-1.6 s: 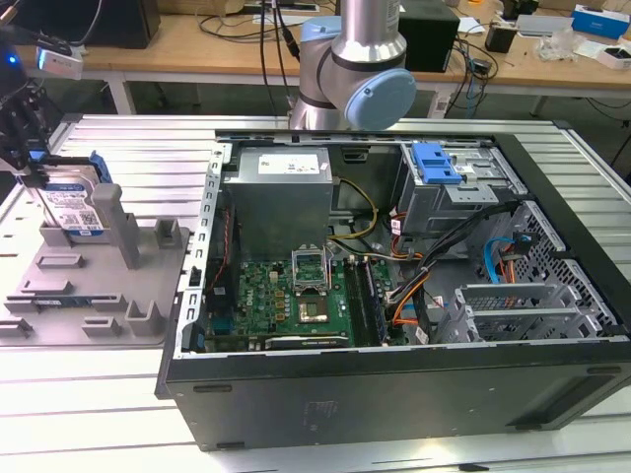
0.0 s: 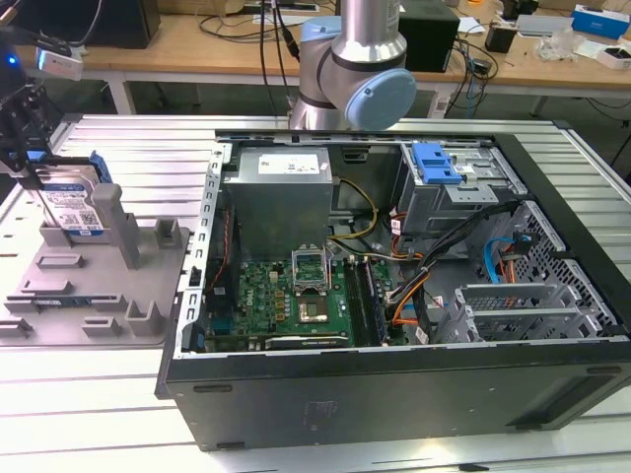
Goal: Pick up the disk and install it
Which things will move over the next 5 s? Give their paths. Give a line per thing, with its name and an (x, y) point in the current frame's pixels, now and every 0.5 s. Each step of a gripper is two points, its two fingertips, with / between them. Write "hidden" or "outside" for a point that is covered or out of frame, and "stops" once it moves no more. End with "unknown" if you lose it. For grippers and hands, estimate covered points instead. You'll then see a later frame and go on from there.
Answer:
hard disk in blue caddy: (76, 199) (76, 199) (76, 199) (76, 199) (76, 199) (76, 199) (76, 199) (76, 199) (74, 196) (70, 189) (64, 178)
gripper: (48, 171)/(34, 189) (49, 171)/(35, 189) (49, 171)/(35, 189) (49, 171)/(35, 190) (48, 173)/(37, 188) (47, 175)/(38, 187) (47, 175)/(38, 187) (47, 175)/(38, 187) (47, 174)/(38, 186) (42, 164)/(33, 176) (35, 150)/(25, 162)

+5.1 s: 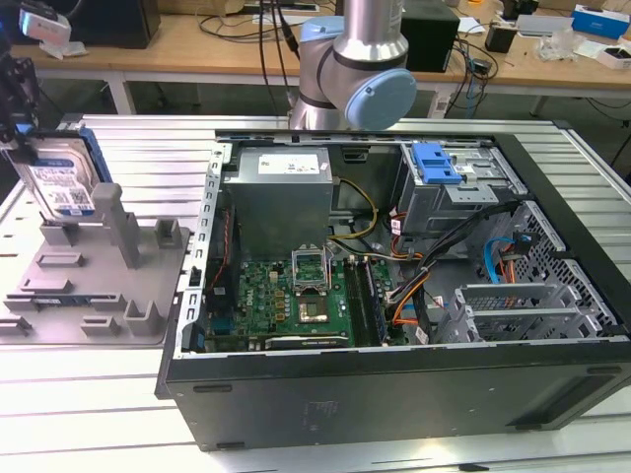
hard disk in blue caddy: (63, 175) (52, 153) (41, 131) (29, 108) (16, 81) (6, 59) (3, 51) (7, 54) (21, 60) (44, 67) (73, 74)
gripper: (33, 147)/(23, 159) (21, 124)/(10, 136) (9, 102)/outside outside outside outside outside outside outside outside (32, 24)/(17, 35)

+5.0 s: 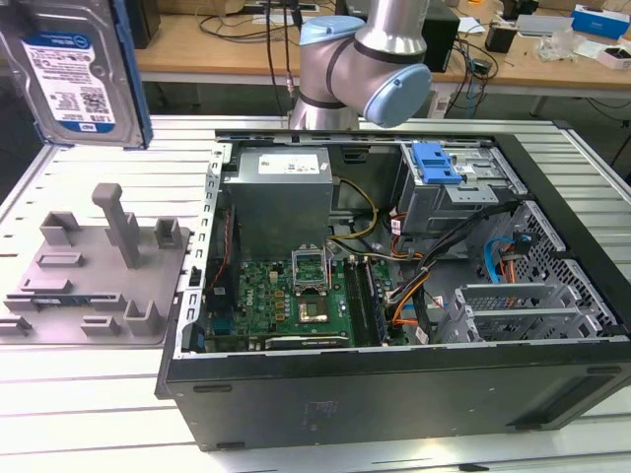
hard disk in blue caddy: (73, 74) (108, 77) (143, 81) (179, 84) (214, 88) (245, 91) (277, 92) (307, 93) (326, 95) (348, 102) (370, 113)
gripper: (32, 24)/(17, 35) (59, 28)/(45, 40) (104, 35)/(93, 46) (141, 39)/(131, 51) (182, 43)/(175, 55) (214, 45)/(209, 58) (244, 47)/(241, 59) (273, 48)/(272, 60) (300, 50)/(300, 62) (319, 56)/(321, 69) (345, 65)/(348, 79)

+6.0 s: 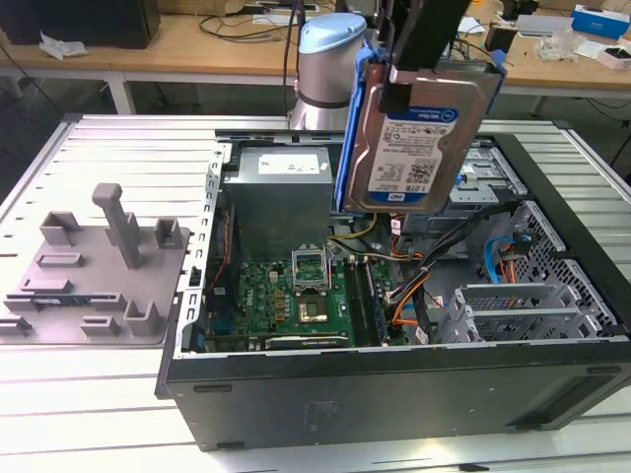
hard disk in blue caddy: (415, 135) (430, 146) (439, 150) (444, 152) (444, 152) (444, 152) (445, 153) (445, 154) (446, 156) (449, 162) (454, 166)
gripper: (385, 92)/(391, 109) (399, 102)/(406, 120) (413, 107)/(421, 125) (413, 107)/(421, 125) (413, 107)/(422, 125) (413, 107)/(422, 125) (413, 108)/(421, 126) (414, 107)/(422, 126) (415, 112)/(422, 131) (417, 120)/(425, 141) (423, 123)/(431, 144)

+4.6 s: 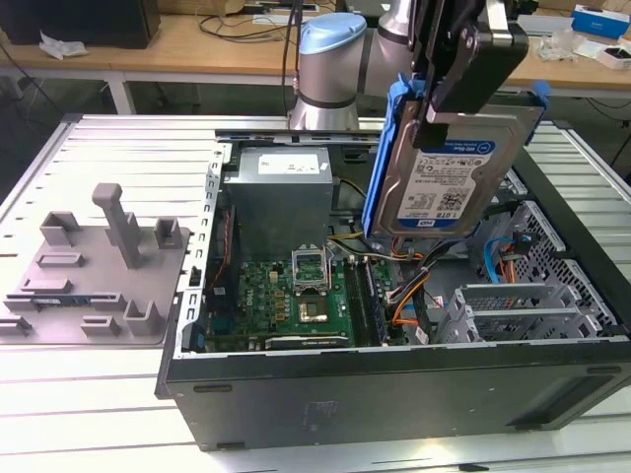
hard disk in blue caddy: (450, 164) (455, 167) (459, 170) (463, 172) (473, 177) (488, 184) (510, 187) (534, 189) (550, 191) (565, 193) (574, 195)
gripper: (418, 121)/(425, 141) (425, 124)/(433, 145) (426, 126)/(434, 147) (429, 128)/(438, 149) (435, 135)/(444, 157) (454, 142)/(464, 164) (478, 145)/(490, 168) (506, 147)/(520, 170) (527, 149)/(541, 172) (540, 152)/(556, 175) (550, 154)/(566, 177)

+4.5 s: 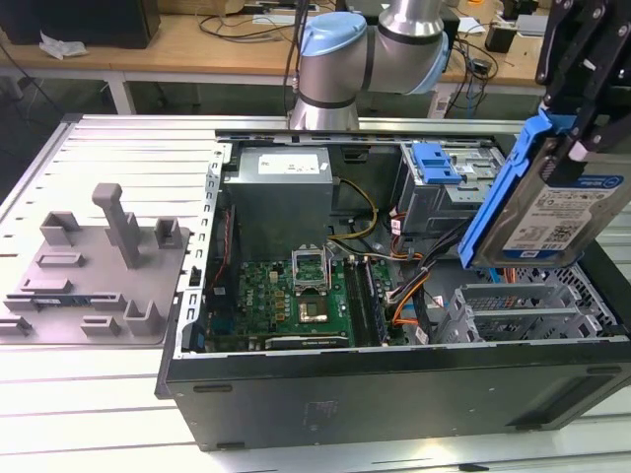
hard disk in blue caddy: (565, 193) (574, 195) (577, 199) (578, 206) (580, 212) (580, 214) (580, 215) (579, 217) (579, 220) stops
gripper: (540, 152)/(556, 175) (550, 154)/(566, 177) (552, 157)/(568, 180) (552, 164)/(568, 188) (555, 172)/(571, 196) (555, 173)/(571, 197) (554, 174)/(571, 198) (553, 175)/(570, 199) (552, 177)/(569, 201) (552, 181)/(569, 206) (551, 184)/(568, 209)

